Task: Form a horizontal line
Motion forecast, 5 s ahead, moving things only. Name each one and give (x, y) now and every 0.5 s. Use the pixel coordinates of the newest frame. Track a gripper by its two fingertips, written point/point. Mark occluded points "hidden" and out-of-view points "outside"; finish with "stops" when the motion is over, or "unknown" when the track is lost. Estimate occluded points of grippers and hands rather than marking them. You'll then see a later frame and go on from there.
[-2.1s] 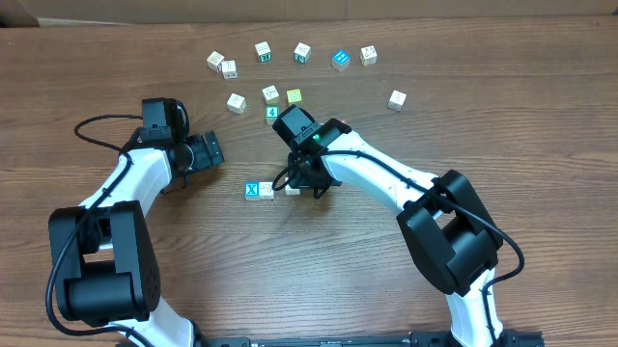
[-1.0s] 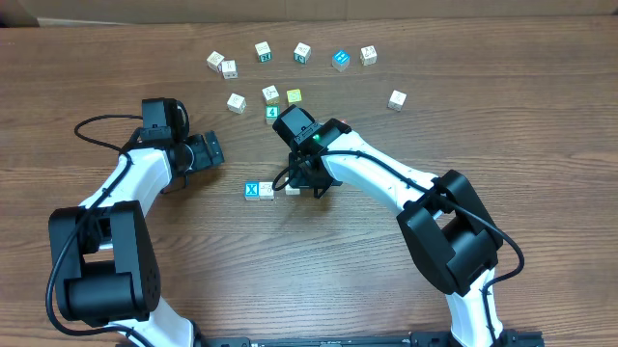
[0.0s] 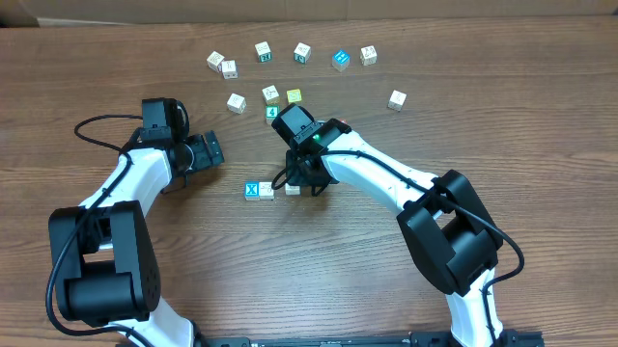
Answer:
white A block: (293, 187) (291, 187) (289, 188) (287, 188) (281, 189) stops
robot's right gripper: (306, 177)/(307, 177) (304, 181)/(304, 181) (300, 184)/(300, 184) (299, 185)/(299, 185) (293, 188)/(293, 188) (295, 185)/(296, 185) (280, 143)/(280, 143) (279, 153)/(279, 153) (273, 164)/(273, 164) (276, 164)/(276, 164) (278, 167)/(278, 167)

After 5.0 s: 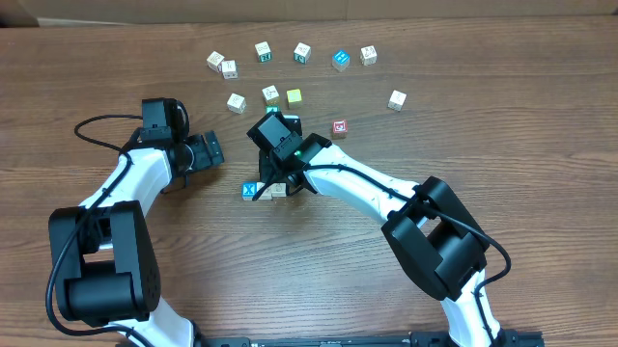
robot's right gripper: (278, 167)/(278, 167) (279, 171)/(279, 171) (277, 173)/(277, 173) (277, 174)/(277, 174) (278, 174)/(278, 174) (279, 173)/(279, 173) (299, 166)/(299, 166) (295, 183)/(295, 183) (292, 187)/(293, 188) (290, 189)/(291, 189) (300, 185)/(301, 185)

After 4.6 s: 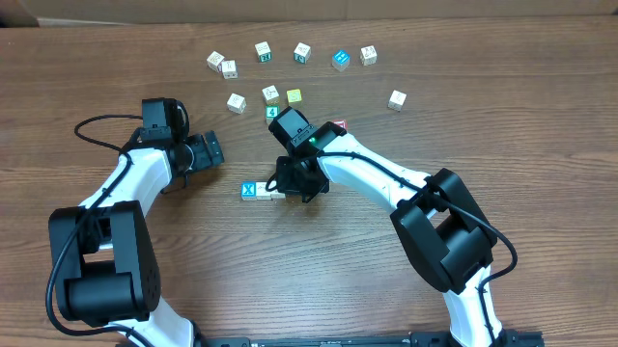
robot's right gripper: (290, 189)/(291, 189) (301, 184)/(303, 184) (306, 179)/(315, 179) (314, 178)/(314, 178) (314, 177)/(314, 177) (316, 176)/(316, 176) (318, 173)/(318, 173) (309, 161)/(309, 161) (299, 89)/(304, 89) (303, 53)/(338, 52) (277, 72)/(300, 66)

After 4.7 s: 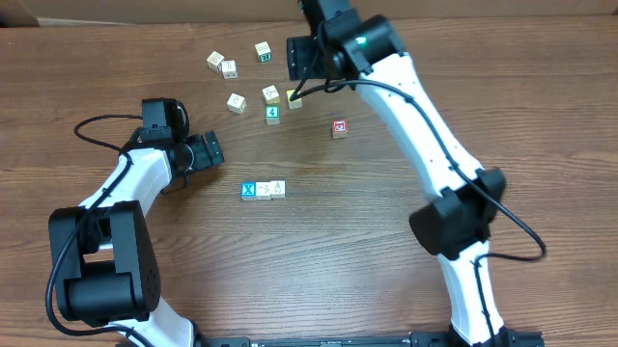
cream block with yellow side: (270, 94) hidden hidden hidden hidden hidden hidden (317, 150) (318, 158) (319, 170) (321, 182)
robot's right gripper: (293, 63)/(327, 60) (267, 79)/(285, 72) (263, 84)/(283, 76) (263, 93)/(280, 86) (266, 97)/(278, 92) (268, 94)/(276, 91) (279, 70)/(288, 68) (311, 126)/(319, 125) (319, 163)/(329, 162) (314, 172)/(329, 171) (303, 178)/(329, 176)

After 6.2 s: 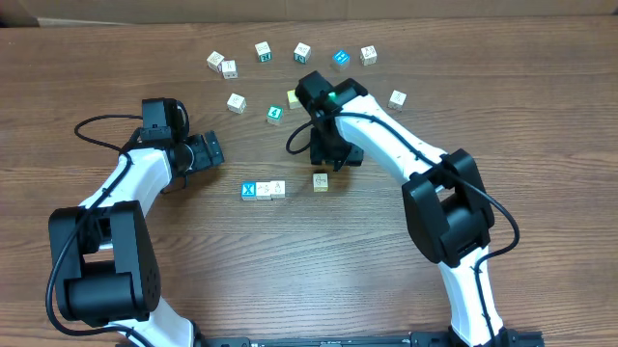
cream block with yellow side: (321, 182) (321, 182) (321, 182) (321, 182) (321, 182) (319, 183) (315, 184) (309, 185) (305, 186) (301, 187) (296, 189)
robot's right gripper: (325, 161)/(347, 161) (340, 163)/(340, 163) (346, 164)/(346, 164) (352, 164)/(352, 164) (345, 164)/(345, 164) (343, 176)/(343, 176) (329, 179)/(329, 179) (320, 182)/(322, 182) (315, 185)/(318, 185) (313, 186)/(316, 186) (309, 190)/(312, 190)

